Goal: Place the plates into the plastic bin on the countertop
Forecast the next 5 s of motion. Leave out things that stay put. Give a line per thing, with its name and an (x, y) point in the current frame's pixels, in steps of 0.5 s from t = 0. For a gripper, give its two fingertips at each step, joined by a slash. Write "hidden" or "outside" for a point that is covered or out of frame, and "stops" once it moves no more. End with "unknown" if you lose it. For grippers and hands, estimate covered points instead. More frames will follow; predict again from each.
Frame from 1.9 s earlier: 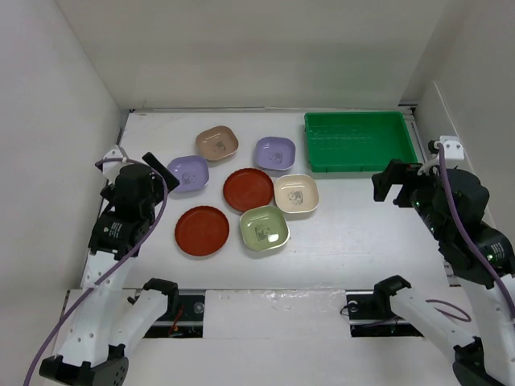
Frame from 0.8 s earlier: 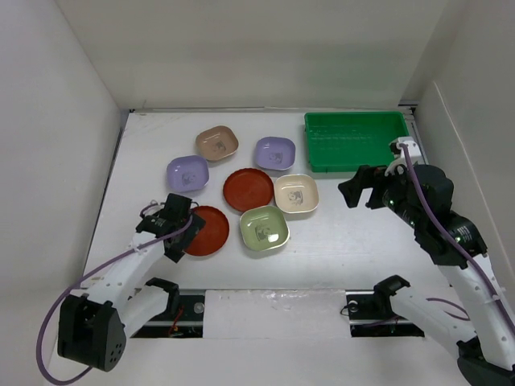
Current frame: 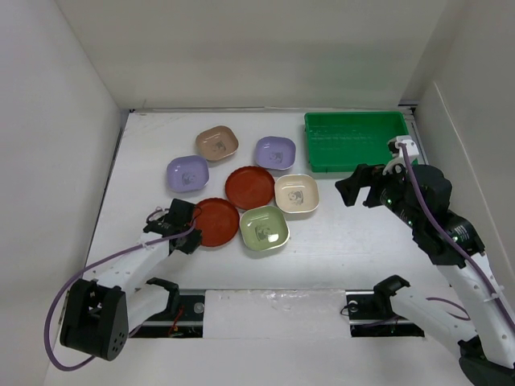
round red plate: (214, 222) (222, 187) (237, 172) (241, 171) (241, 174) (336, 125) (335, 139) (334, 142) (334, 142) hidden (334, 142)
robot's left gripper: (198, 243)/(199, 242) (187, 208)/(187, 207) (209, 184)/(210, 183) (214, 178)/(214, 178) (210, 180)/(217, 178) (192, 179)/(219, 168) (192, 181)/(219, 170) (195, 187)/(222, 177) (206, 200)/(231, 190) (222, 205)/(234, 200) (224, 200)/(225, 199)
robot's right gripper: (337, 181)/(365, 177) (329, 176)/(357, 172) (282, 179)/(304, 170) (256, 173)/(275, 164) (263, 165)/(263, 165) (354, 131)/(354, 131) (347, 137)/(360, 144) (294, 131)/(318, 129) (259, 175)/(279, 164) (280, 157)/(305, 146) (288, 155)/(313, 143)

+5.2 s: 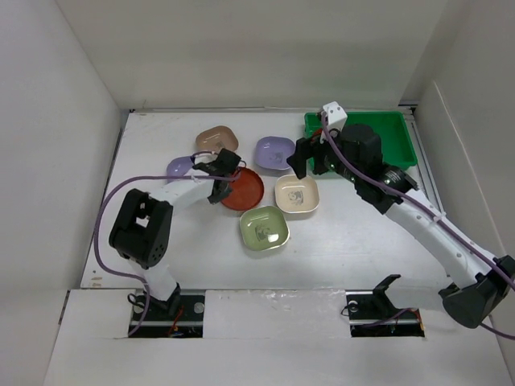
round red plate: (241, 189) (242, 165) (246, 162) (259, 161) (324, 122) (338, 133) (334, 142) stops
square purple plate: (275, 154) (275, 154) (275, 154) (275, 154) (275, 154) (275, 154) (275, 154) (275, 154) (275, 154) (278, 155) (288, 136)
robot's left gripper: (218, 198)/(218, 197) (216, 173)/(217, 173) (218, 166)/(219, 165) (208, 170)/(235, 162) (196, 173)/(226, 162) (193, 178)/(223, 168) (190, 179)/(220, 168) (181, 178)/(210, 165) (175, 185)/(204, 173) stops
robot's right gripper: (288, 159)/(313, 146) (271, 169)/(293, 157) (269, 165)/(272, 164) (277, 154)/(277, 154) (355, 127)/(355, 127) (361, 142)/(361, 142) (344, 125)/(365, 134) (277, 145)/(301, 138) (255, 169)/(272, 158) (261, 164)/(261, 164) (270, 138)/(270, 138)

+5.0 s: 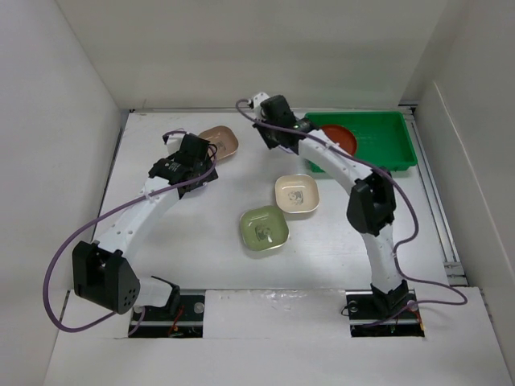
square purple plate: (288, 136) (334, 105) (337, 135) (337, 141) (337, 141) (337, 141) (337, 141) (336, 141) (336, 142) hidden hidden
square cream plate: (296, 194) (296, 194) (296, 194) (296, 194) (294, 191) (291, 164) (321, 124) (345, 110) (343, 123) (339, 133) (335, 140)
robot's right gripper: (270, 138)/(270, 138) (316, 112)/(316, 112) (306, 137)/(327, 130) (265, 176)/(287, 166) (266, 197)/(280, 194) (268, 166)/(268, 166) (299, 117)/(299, 117) (321, 118)/(321, 118) (325, 124)/(325, 124) (321, 137)/(332, 129) (279, 163)/(300, 147)

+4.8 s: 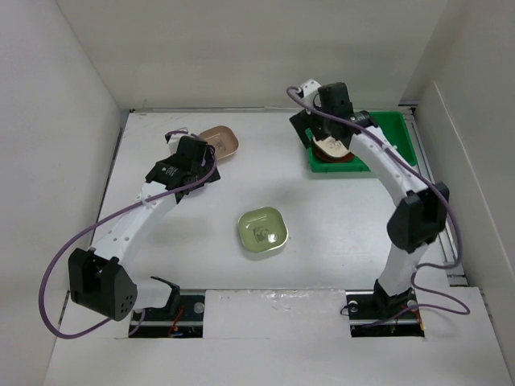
square green plate: (262, 230) (262, 230) (264, 215) (323, 152) (337, 142) stops
square purple plate: (188, 174) (188, 174) (188, 174) (188, 174) (188, 174) (188, 174) (188, 174) (188, 174) (187, 173) (190, 173) (249, 192)
robot's left gripper: (181, 185)/(210, 174) (181, 186)/(210, 175) (181, 185)/(210, 175) (181, 185)/(210, 175) (181, 185)/(210, 175) (181, 185)/(210, 174) (182, 187)/(211, 176) (175, 195)/(196, 178) (170, 200)/(176, 192) (173, 181)/(174, 180) (219, 191)/(221, 190)
robot's right gripper: (302, 139)/(324, 123) (276, 227)/(292, 215) (280, 202)/(280, 202) (353, 128)/(353, 128) (354, 148)/(354, 148) (349, 136)/(358, 144) (287, 122)/(311, 127) (260, 174)/(284, 167) (254, 201)/(275, 190) (243, 197)/(263, 183) (256, 169)/(279, 164)

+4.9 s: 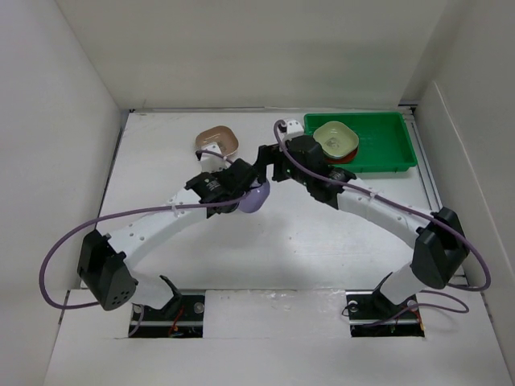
square purple plate: (249, 193) (248, 182) (275, 154) (322, 121) (335, 131) (336, 138) (336, 138) (336, 138) hidden (336, 138) (336, 138)
square brown plate: (217, 143) (217, 143) (217, 143) (217, 143) (217, 143) (217, 143) (217, 143) (219, 142) (266, 167) (271, 168) (299, 149)
robot's left gripper: (218, 191)/(220, 190) (219, 182)/(220, 182) (202, 178)/(233, 165) (207, 176)/(237, 164) (217, 172)/(246, 163) (194, 163)/(218, 148) (192, 154)/(209, 140) (204, 155)/(205, 154) (252, 172)/(253, 172) (248, 175)/(249, 175) (234, 175)/(264, 168)
robot's right gripper: (251, 169)/(275, 162) (262, 173)/(276, 171) (273, 169)/(273, 169) (349, 118)/(349, 118) (353, 132)/(366, 132) (326, 125)/(352, 122) (304, 157)/(328, 150) (297, 158)/(320, 149) (285, 157)/(307, 144) (285, 164)/(305, 154) (295, 157)/(295, 157)

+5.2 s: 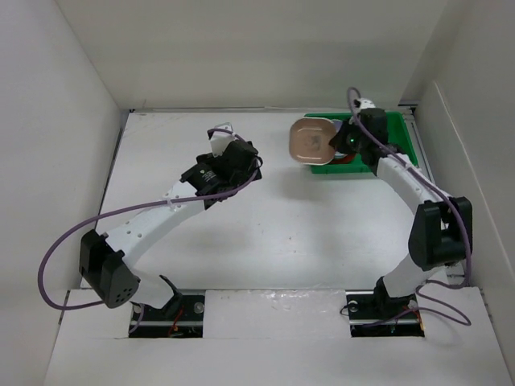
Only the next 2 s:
square brown plate: (313, 141) (350, 134) (342, 132) (336, 138) (336, 138)
robot's left gripper: (221, 177)/(252, 169) (209, 182)/(241, 175) (212, 185)/(243, 178) (207, 184)/(239, 177) (156, 177)/(189, 160)
robot's right gripper: (331, 142)/(331, 142) (364, 145)/(364, 145) (354, 142)/(355, 145) (354, 116)/(374, 133) (360, 156)/(392, 158)

